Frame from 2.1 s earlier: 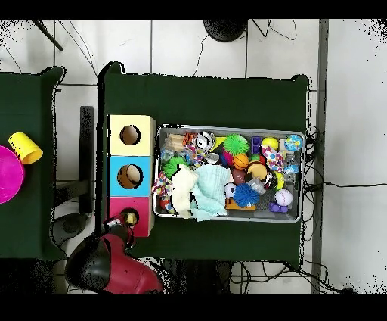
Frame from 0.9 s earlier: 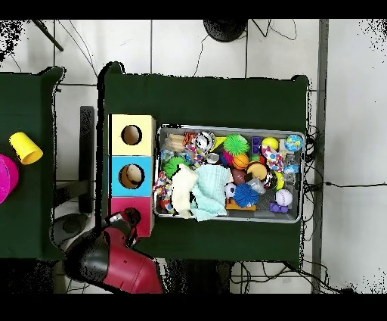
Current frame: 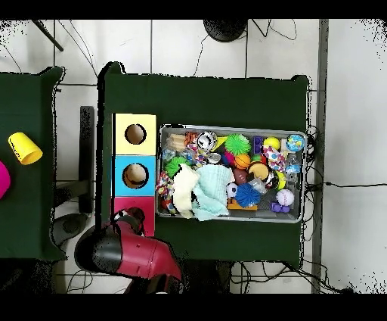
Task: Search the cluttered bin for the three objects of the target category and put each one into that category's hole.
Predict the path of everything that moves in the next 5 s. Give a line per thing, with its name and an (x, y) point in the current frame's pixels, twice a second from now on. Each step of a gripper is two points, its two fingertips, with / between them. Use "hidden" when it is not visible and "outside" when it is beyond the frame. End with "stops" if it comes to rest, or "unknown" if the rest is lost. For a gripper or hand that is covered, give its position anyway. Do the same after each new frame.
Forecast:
yellow plastic cup: (26, 148) (26, 148) (26, 148) (26, 148) (26, 148) (27, 148) (30, 145) (32, 143) (51, 140) hidden hidden
magenta plastic bowl: (0, 179) (0, 174) (1, 166) (1, 163) (1, 161) (1, 160) (1, 159) (2, 158) (4, 157) (2, 156) hidden
gripper: (136, 212)/(142, 220) (136, 212)/(143, 219) (131, 212)/(138, 219) (134, 214)/(139, 219) (139, 220)/(139, 220) (140, 220)/(140, 220) (139, 219)/(139, 219) (133, 217)/(133, 217) (138, 212)/(138, 212) (139, 216)/(139, 216) (134, 226)/(134, 226)

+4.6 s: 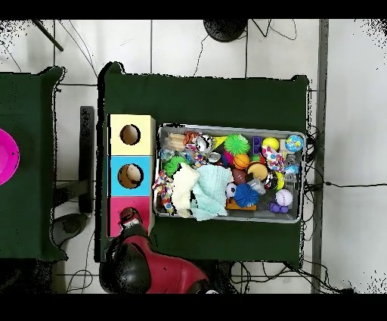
gripper: (139, 217)/(139, 217) (132, 226)/(132, 226) (136, 250)/(136, 250) (191, 250)/(191, 250) (205, 222)/(205, 222) (205, 226)/(205, 226) (202, 232)/(202, 232) (215, 231)/(215, 231) (229, 223)/(229, 223) (226, 225)/(226, 225) (232, 232)/(232, 232)

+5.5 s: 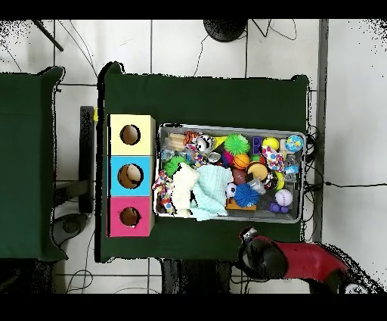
gripper: (254, 235)/(254, 235) (289, 239)/(289, 239) (292, 231)/(292, 231) (267, 213)/(267, 213) (256, 227)/(256, 227) (234, 226)/(234, 226) (222, 219)/(222, 219) (226, 209)/(226, 209) (222, 193)/(232, 199) (222, 194)/(233, 200) (209, 200)/(220, 205)

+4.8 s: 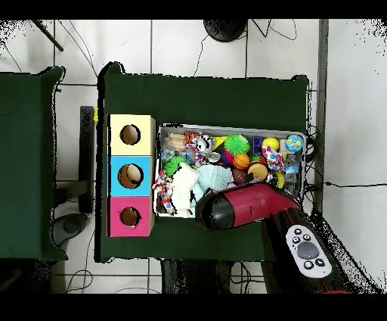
mint green cloth: (210, 191) (210, 191) (210, 191) (209, 191) (210, 191) (214, 190) (229, 189) (245, 186) (247, 180) (248, 176) (248, 173)
gripper: (215, 196)/(226, 202) (202, 207)/(212, 213) (198, 208)/(208, 214) (199, 213)/(199, 213) (201, 211)/(201, 211) (223, 200)/(223, 200) (259, 191)/(259, 191) (279, 173)/(279, 173) (275, 165)/(275, 165) (256, 162)/(268, 163) (244, 166)/(256, 166)

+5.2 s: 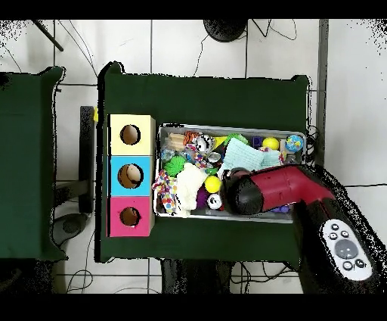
magenta plastic bowl: hidden hidden hidden hidden hidden hidden (23, 70) (17, 76) (23, 80) stops
gripper: (234, 172)/(246, 173) (204, 190)/(216, 189) (188, 203)/(200, 204) (198, 211)/(209, 213) (203, 211)/(214, 213) (202, 208)/(213, 212) (183, 211)/(193, 214) (165, 224)/(176, 226) (179, 205)/(190, 208) (187, 200)/(199, 202) (197, 208)/(208, 211)

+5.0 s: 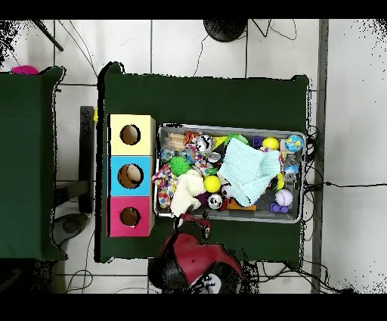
gripper: (197, 208)/(208, 211) (202, 213)/(213, 217) (191, 220)/(201, 225) (179, 239)/(190, 246) (165, 232)/(177, 238) (163, 216)/(174, 220) (177, 217)/(188, 222) (188, 218)/(198, 223) (189, 211)/(199, 216) (197, 210)/(207, 216) (202, 201)/(213, 208)

